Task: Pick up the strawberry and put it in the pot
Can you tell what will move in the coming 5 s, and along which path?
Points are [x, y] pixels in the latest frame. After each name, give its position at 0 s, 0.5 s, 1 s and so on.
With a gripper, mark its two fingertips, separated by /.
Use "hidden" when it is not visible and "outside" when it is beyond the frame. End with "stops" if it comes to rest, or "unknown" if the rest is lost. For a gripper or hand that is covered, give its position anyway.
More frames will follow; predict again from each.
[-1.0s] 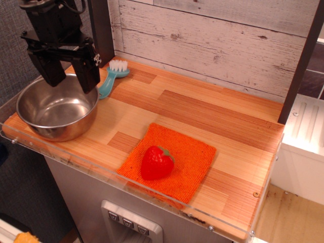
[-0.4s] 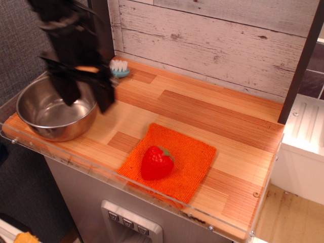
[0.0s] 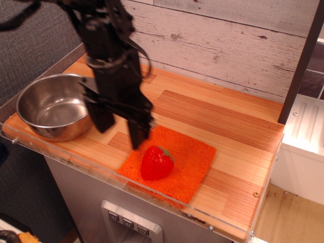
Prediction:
red toy strawberry: [157, 163] [157, 163] [158, 164] [148, 146] [133, 116] [115, 91] [88, 82] [66, 85] [65, 110] [59, 110] [61, 111]
black robot gripper: [106, 128]/[137, 145] [121, 139]/[153, 158] [137, 151]/[168, 171] [134, 140]/[165, 157] [118, 115]/[149, 126] [101, 93]/[130, 100] [74, 85]/[103, 91] [53, 88]/[81, 94] [45, 89]/[75, 96] [43, 89]/[74, 96] [46, 82]/[76, 89]

